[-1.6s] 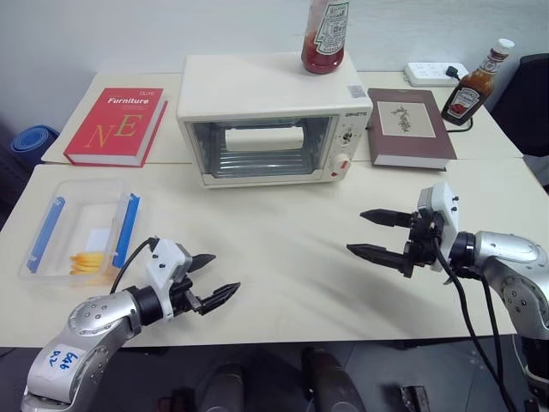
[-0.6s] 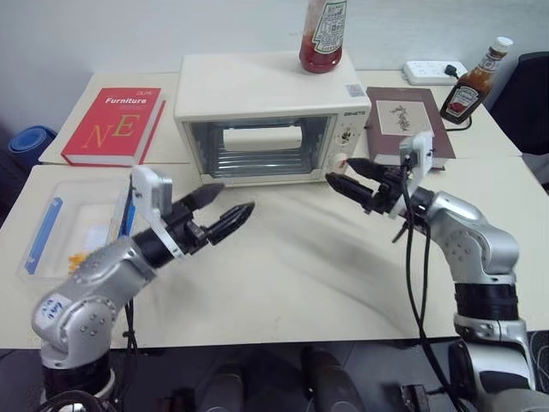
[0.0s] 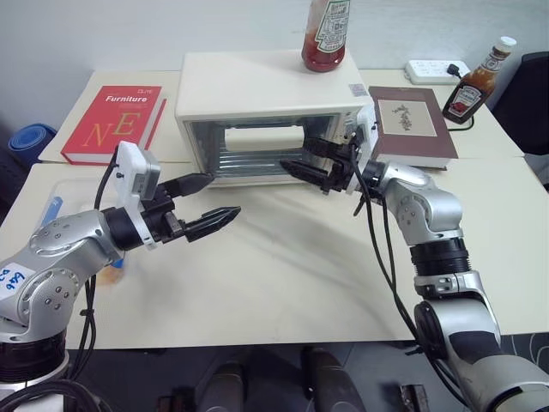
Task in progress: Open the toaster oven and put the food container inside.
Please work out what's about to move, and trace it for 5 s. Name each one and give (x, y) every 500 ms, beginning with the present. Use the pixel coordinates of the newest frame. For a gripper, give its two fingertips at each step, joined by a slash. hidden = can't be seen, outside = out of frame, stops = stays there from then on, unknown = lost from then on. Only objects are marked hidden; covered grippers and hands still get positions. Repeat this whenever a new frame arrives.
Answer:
glass toaster oven door with white handle: (261, 150) (259, 160) (257, 170) (259, 177) (257, 182) (258, 198) (258, 218) stops
left gripper: (214, 177)/(241, 208) (214, 170)/(232, 193) (214, 163)/(222, 178) (206, 133)/(209, 144) (220, 160)/(221, 165) (227, 189)/(227, 193) (222, 224)/(226, 231) (136, 232)/(152, 259) (39, 269)/(25, 324) (68, 254)/(58, 288) (75, 251)/(65, 275)
right gripper: (301, 142)/(280, 162) (297, 160)/(277, 185) (293, 177)/(274, 209) (293, 187)/(273, 222) (304, 197)/(287, 234) (356, 215)/(347, 256) (357, 187)/(350, 231) (313, 184)/(319, 228) (292, 186)/(305, 229) (297, 187)/(308, 233) (305, 191)/(314, 237)

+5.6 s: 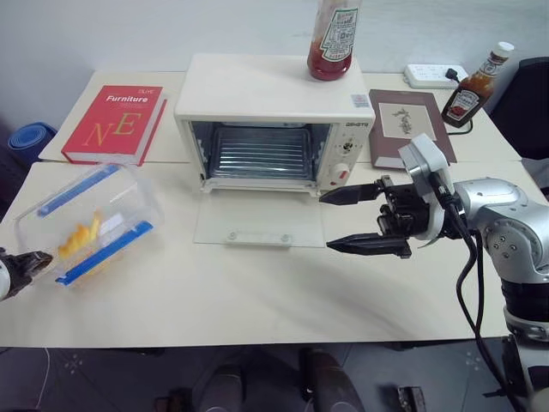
clear food container with blue clips: (89, 224) (178, 212) (269, 194) (273, 202) (274, 202) (274, 202) (267, 195) (259, 182) (257, 156) (256, 141) (255, 143)
left gripper: (52, 256)/(51, 261) (134, 225)/(132, 230) (221, 191)/(220, 197) (228, 185)/(222, 194) (206, 193)/(213, 207) (230, 234)/(232, 240) (241, 233)/(241, 236) (245, 217)/(245, 221) (248, 191)/(248, 195) (234, 174)/(237, 184) (189, 186)/(201, 224)
right gripper: (319, 199)/(326, 244) (344, 200)/(342, 244) (371, 207)/(360, 251) (365, 203)/(349, 245) (368, 218)/(361, 238) (338, 225)/(336, 231) (310, 228)/(309, 231) (291, 220)/(290, 224) (297, 178)/(296, 182) (305, 192)/(304, 195) (321, 251)/(321, 255)

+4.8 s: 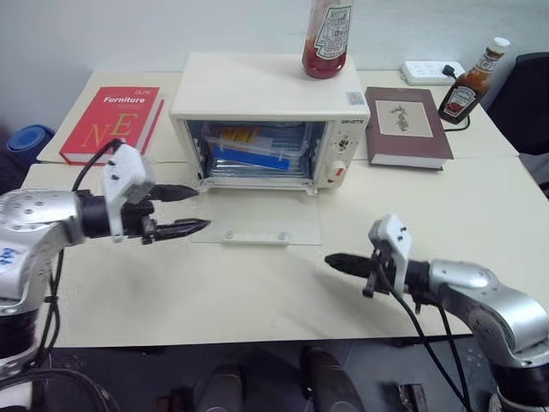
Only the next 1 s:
glass toaster oven door with white handle: (258, 218) (258, 218) (255, 159)
left gripper: (199, 192)/(211, 222) (173, 178)/(186, 227) (140, 159)/(159, 203)
right gripper: (325, 257)/(325, 261) (316, 242)/(315, 245) (395, 143)/(387, 172)

